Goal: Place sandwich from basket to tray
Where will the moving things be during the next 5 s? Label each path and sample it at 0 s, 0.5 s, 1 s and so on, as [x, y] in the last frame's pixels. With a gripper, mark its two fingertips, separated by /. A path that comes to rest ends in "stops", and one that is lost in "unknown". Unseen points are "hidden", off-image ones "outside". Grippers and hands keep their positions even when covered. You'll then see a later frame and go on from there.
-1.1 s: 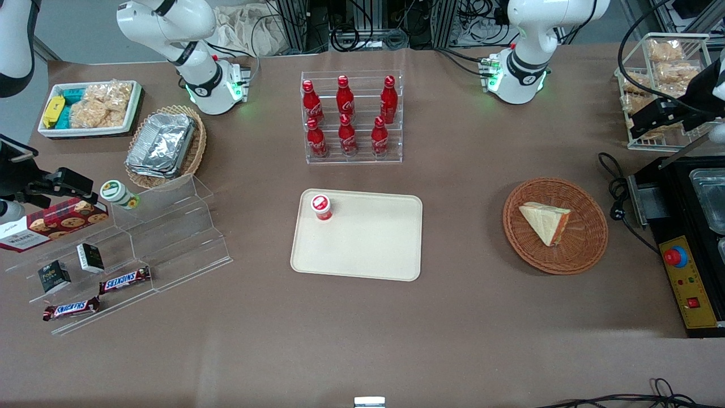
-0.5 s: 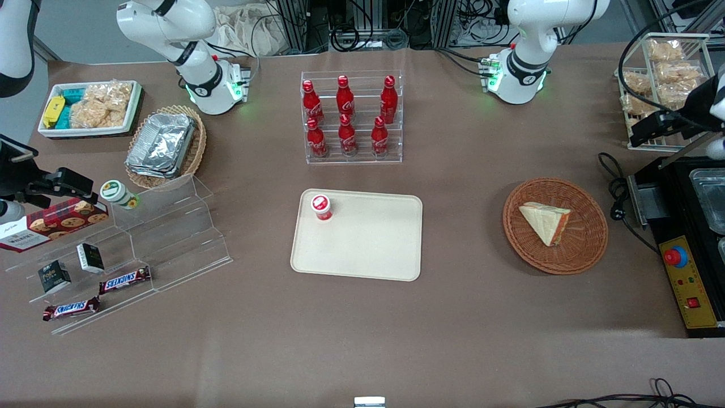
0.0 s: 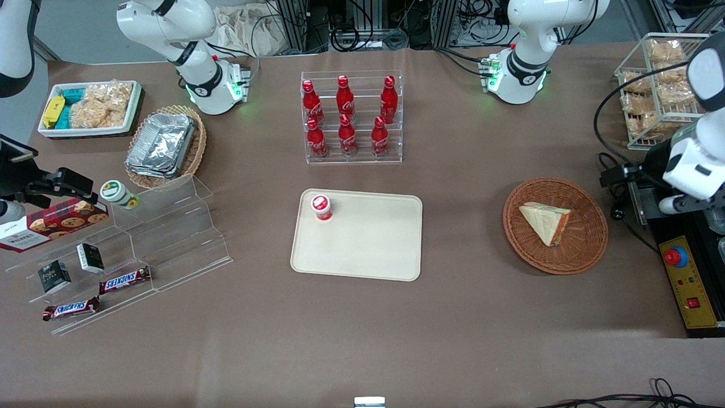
triangular sandwich: [546, 221] [546, 221] [546, 221] [546, 221] [546, 223] [528, 206] [508, 187] [488, 169] hidden hidden hidden
gripper: [605, 188]/[643, 182] [578, 220]/[609, 211] [557, 231]/[583, 221] [548, 233]/[571, 223] [552, 233]/[561, 229] [557, 238]/[563, 235] [544, 203]/[552, 201] [497, 173]/[507, 171] [444, 181]/[454, 180] [417, 214]/[426, 213] [397, 230]/[406, 230]

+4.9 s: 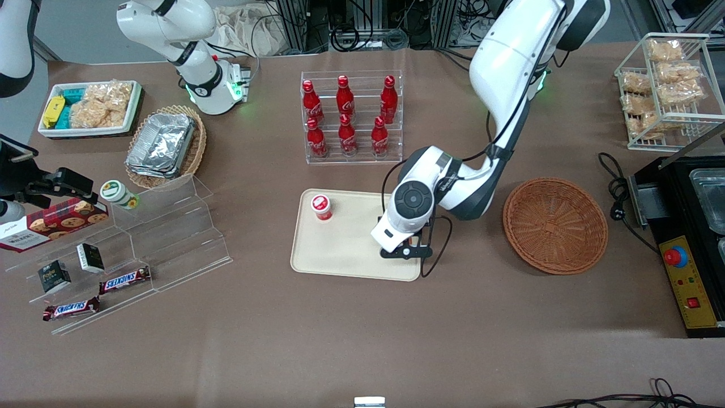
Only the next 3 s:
gripper: [397, 228]/[406, 228] [399, 234]/[412, 234] [387, 243]/[420, 238] [445, 231]/[483, 217] [535, 211]/[576, 196] [602, 183]/[648, 174] [632, 164]/[680, 159]

